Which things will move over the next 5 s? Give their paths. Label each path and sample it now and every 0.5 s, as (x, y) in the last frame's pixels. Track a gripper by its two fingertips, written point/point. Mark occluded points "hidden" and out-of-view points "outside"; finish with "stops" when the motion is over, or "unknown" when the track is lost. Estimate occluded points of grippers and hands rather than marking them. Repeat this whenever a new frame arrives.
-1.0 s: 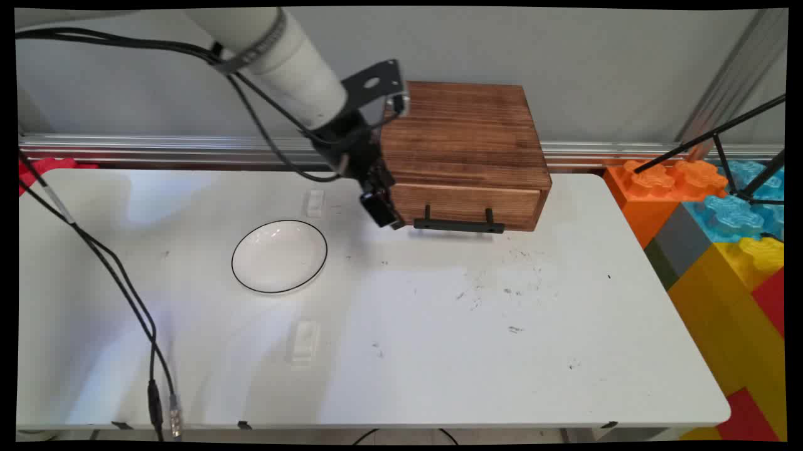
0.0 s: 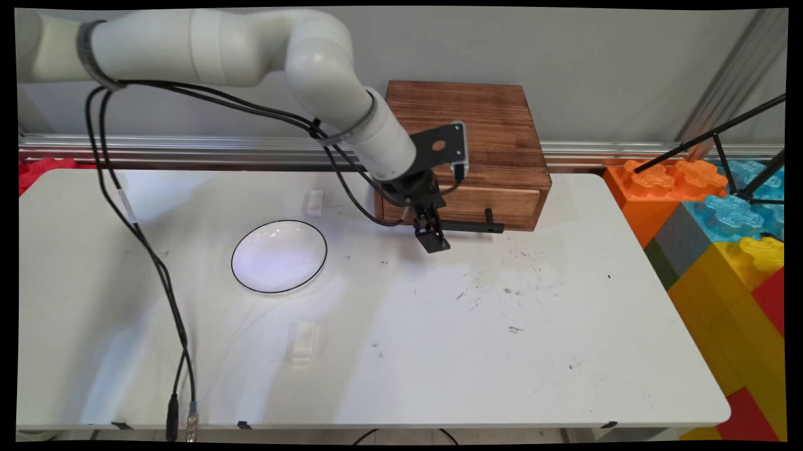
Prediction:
wooden drawer with black handle: (460, 188) (460, 188) (460, 188) (460, 191) (461, 202) (462, 213) (463, 224) (464, 234) (465, 243) (466, 255) (467, 263)
brown wooden knife: hidden hidden hidden hidden hidden hidden (454, 197) (454, 206) (455, 215) (456, 228) (457, 236)
white cutlery rest: hidden hidden hidden hidden hidden hidden (472, 193) (473, 201) (474, 210) (475, 222) (477, 231)
black robot gripper: (440, 249)/(429, 208) (450, 258)/(437, 216) (455, 266)/(444, 224) (460, 274)/(448, 231) (466, 291)/(452, 245) (469, 309)/(454, 261) (470, 327)/(455, 278) (468, 344)/(454, 293) (468, 361)/(454, 308) (467, 373)/(455, 326) (465, 376)/(455, 338)

